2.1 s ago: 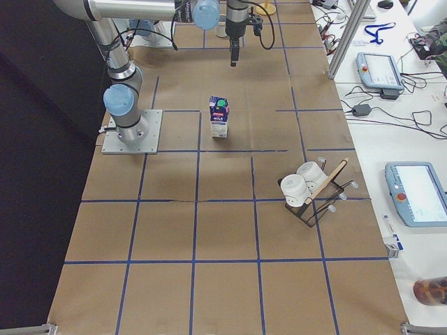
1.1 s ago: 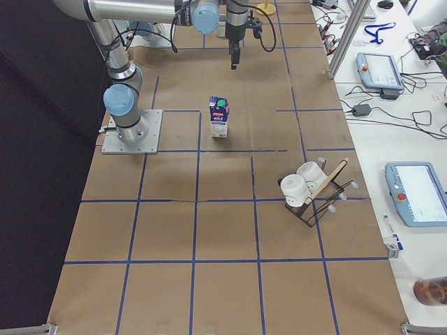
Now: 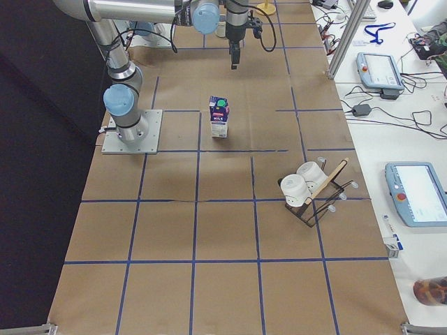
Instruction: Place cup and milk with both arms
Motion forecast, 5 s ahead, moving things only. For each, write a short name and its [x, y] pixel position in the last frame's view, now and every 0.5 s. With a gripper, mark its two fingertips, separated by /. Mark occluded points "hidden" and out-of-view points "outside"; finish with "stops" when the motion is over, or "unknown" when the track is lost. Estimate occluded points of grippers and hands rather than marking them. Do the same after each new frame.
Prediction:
white mug: [222, 28] [222, 28] [222, 28] [222, 28] [222, 28] [222, 28] hidden hidden hidden [274, 54] [274, 59]
robot's left gripper: outside/[228, 8] [229, 0]/[228, 9] [224, 3]/[222, 11] [223, 9]/[222, 17] [224, 12]/[223, 19] [222, 18]/[222, 21] [225, 17]/[225, 17] [240, 16]/[240, 17] [259, 27]/[259, 27] [273, 44]/[273, 45] [274, 51]/[274, 52]

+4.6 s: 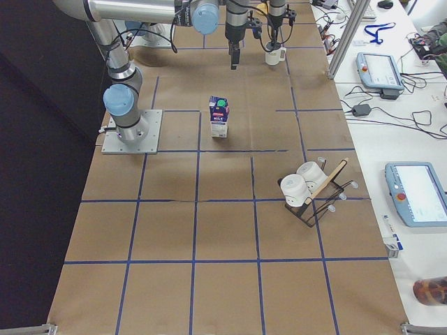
blue and white milk carton: [219, 117] [219, 117] [219, 117] [219, 117] [219, 117] [219, 117] [219, 117] [219, 117] [219, 117] [227, 112] [236, 105]
white mug: [274, 54] [274, 61] stops
robot's left gripper: [274, 47]/[274, 47] [274, 53]/[274, 53] [273, 54]/[273, 55] [272, 55]/[272, 55] [271, 49]/[272, 55] [259, 15]/[259, 25] outside/[231, 5] outside/[226, 7] outside/[224, 3] outside outside
robot's right gripper: [232, 55]/[233, 69] [232, 56]/[233, 69] [231, 57]/[233, 71] [225, 68]/[226, 82] [223, 79]/[225, 94] [224, 83]/[225, 98] [225, 93]/[224, 108] [220, 99]/[220, 114] [219, 100]/[218, 115] [219, 104]/[219, 112] [231, 94]/[231, 103]

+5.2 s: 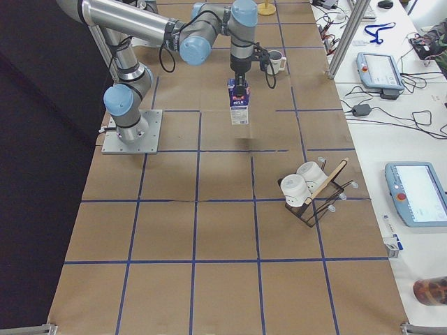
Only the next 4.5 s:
blue and white milk carton: [239, 103] [254, 85] [268, 67] [276, 59] [275, 63] [276, 66] stops
robot's right gripper: [238, 89]/[238, 97] [261, 70]/[262, 78] [278, 46]/[280, 53] [274, 46]/[276, 52] [274, 51]/[275, 58] [277, 55]/[278, 61] [280, 49]/[281, 61] [278, 43]/[281, 55] [260, 45]/[262, 58] [243, 47]/[242, 61]

